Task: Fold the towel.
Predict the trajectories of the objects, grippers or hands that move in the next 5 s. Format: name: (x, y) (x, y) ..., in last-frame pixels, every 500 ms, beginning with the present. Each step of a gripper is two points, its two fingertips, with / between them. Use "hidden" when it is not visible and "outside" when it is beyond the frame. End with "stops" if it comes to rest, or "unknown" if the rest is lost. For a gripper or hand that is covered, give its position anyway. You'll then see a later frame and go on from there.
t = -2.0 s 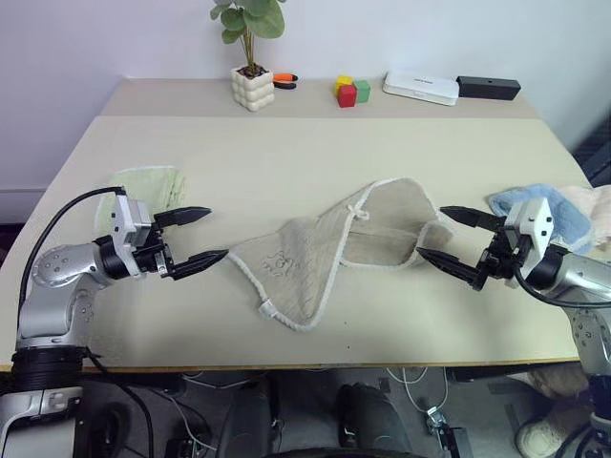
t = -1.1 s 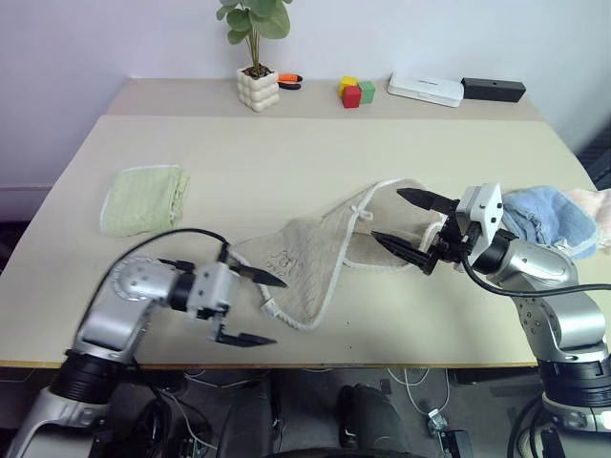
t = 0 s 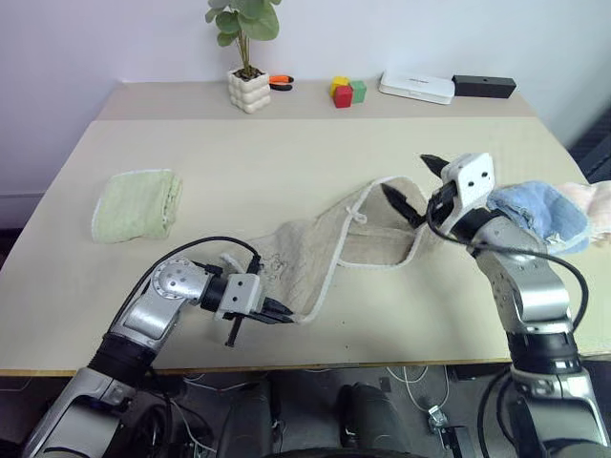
beige towel with white trim: (335, 244) (347, 235) (349, 231) (344, 232) (342, 233) (337, 237) (332, 240) (330, 241) (330, 241) (324, 208) (309, 127)
left gripper: (293, 313)/(294, 321) (249, 258)/(253, 263) (222, 237)/(228, 240) (208, 236)/(213, 240) (209, 229)/(214, 233) (214, 225)/(219, 229) (219, 222)/(224, 226) (222, 220)/(227, 224) (222, 220)/(227, 223) (207, 183)/(212, 187) (176, 96)/(182, 100)
right gripper: (420, 156)/(381, 184) (411, 163)/(386, 178) (395, 177)/(387, 181) (391, 179)/(386, 182) (396, 180)/(390, 187) (405, 192)/(396, 209) (414, 205)/(401, 231) (407, 214)/(396, 238) (394, 223)/(389, 233) (411, 186)/(408, 189) (446, 91)/(443, 94)

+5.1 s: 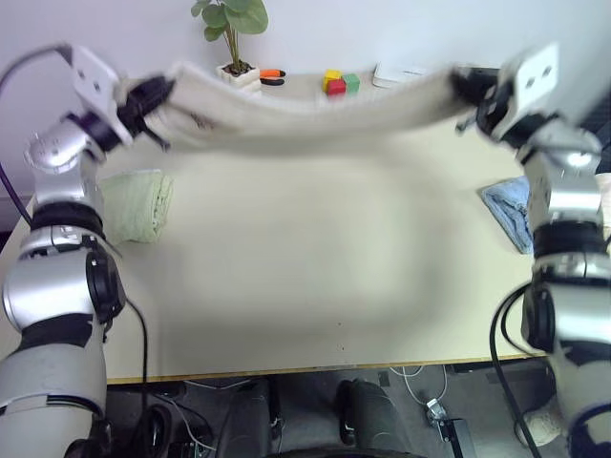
beige towel with white trim: (305, 111) (308, 218) (306, 236) (305, 235) (305, 239) (305, 243) stops
left gripper: (170, 78)/(176, 83) (180, 196)/(186, 201) (165, 205)/(172, 210) (174, 192)/(181, 195) (186, 195)/(194, 199) (194, 191)/(212, 202) (214, 188)/(226, 196) (241, 175)/(245, 177) (256, 213)/(263, 215) (236, 194)/(257, 204) (230, 177)/(253, 199)
right gripper: (453, 72)/(450, 75) (438, 210)/(432, 216) (440, 221)/(434, 226) (429, 214)/(422, 217) (426, 215)/(419, 221) (431, 208)/(412, 227) (425, 203)/(410, 216) (397, 183)/(392, 185) (382, 227)/(374, 227) (427, 207)/(403, 204) (447, 241)/(421, 235)

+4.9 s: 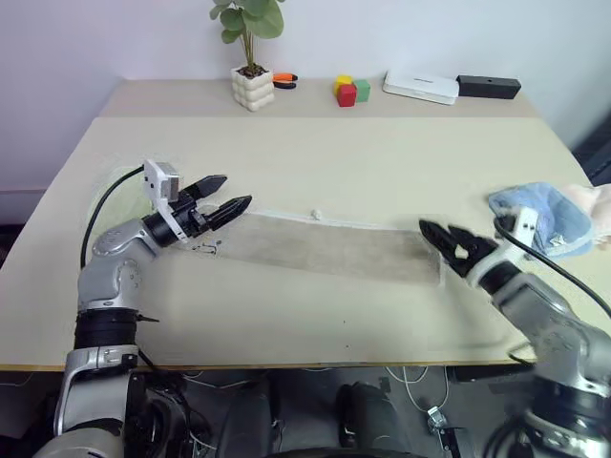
beige towel with white trim: (307, 245) (307, 245) (307, 245) (307, 245) (318, 243) (328, 241) (327, 239) (310, 239) (302, 240) stops
left gripper: (227, 177)/(252, 197) (240, 177)/(257, 207) (240, 177)/(259, 206) (239, 176)/(259, 204) (239, 175)/(260, 204) (240, 175)/(261, 203) (241, 175)/(262, 204) (241, 177)/(262, 206) (244, 178)/(266, 208) (253, 178)/(275, 207) (256, 180)/(279, 208)
right gripper: (449, 225)/(419, 220) (441, 303)/(428, 292) (432, 291)/(416, 272) (432, 281)/(419, 257) (438, 263)/(429, 246) (444, 245)/(438, 236) (428, 228)/(424, 226) (365, 236)/(361, 238) (340, 232)/(336, 235) (346, 209)/(342, 211) (342, 207)/(335, 212)

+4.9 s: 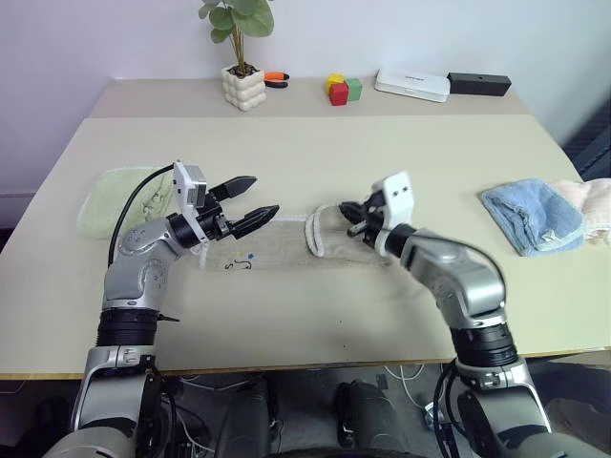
beige towel with white trim: (300, 240) (300, 240) (300, 240) (300, 240) (300, 240) (305, 241) (308, 241) (331, 231) (350, 232) (358, 235) (360, 236)
left gripper: (257, 177)/(280, 206) (252, 188)/(274, 217) (241, 225)/(249, 222) (214, 251)/(218, 239) (203, 270)/(204, 246) (214, 266)/(217, 245) (221, 249)/(224, 240) (289, 209)/(292, 206) (367, 220)/(372, 222) (392, 239)/(408, 258) (342, 180)/(354, 186)
right gripper: (342, 203)/(338, 206) (342, 222)/(325, 235) (345, 202)/(320, 226) (359, 183)/(335, 216) (359, 182)/(335, 216) (356, 183)/(332, 217) (360, 185)/(335, 218) (414, 200)/(390, 234) (439, 204)/(411, 240) (440, 196)/(409, 232) (405, 164)/(381, 174)

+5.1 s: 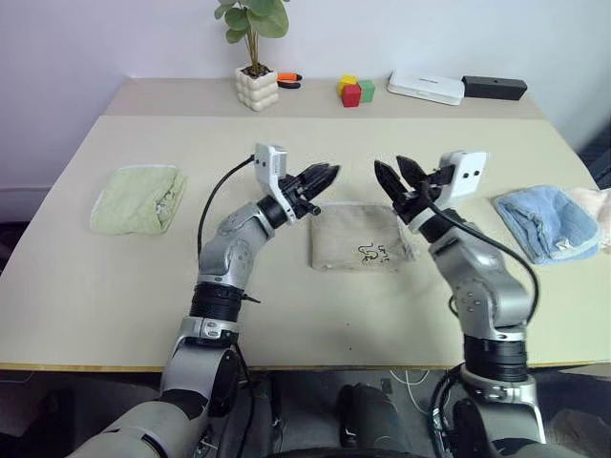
beige towel with white trim: (360, 237) (358, 237) (354, 237) (351, 238) (349, 238) (349, 238) (400, 219) (488, 188) (563, 167) (548, 194) (550, 198)
left gripper: (330, 164)/(340, 166) (358, 193)/(363, 192) (341, 201)/(353, 204) (319, 198)/(347, 208) (286, 190)/(304, 220) (264, 205)/(275, 241) (264, 201)/(277, 238) (272, 195)/(286, 231) (279, 190)/(292, 225) stops
right gripper: (397, 156)/(374, 160) (378, 212)/(372, 211) (391, 222)/(385, 215) (407, 221)/(399, 207) (391, 232)/(382, 220) (374, 245)/(365, 232) (417, 227)/(414, 218) (506, 199)/(506, 191) (581, 180)/(585, 172) (560, 207)/(564, 199) (559, 209)/(564, 186)

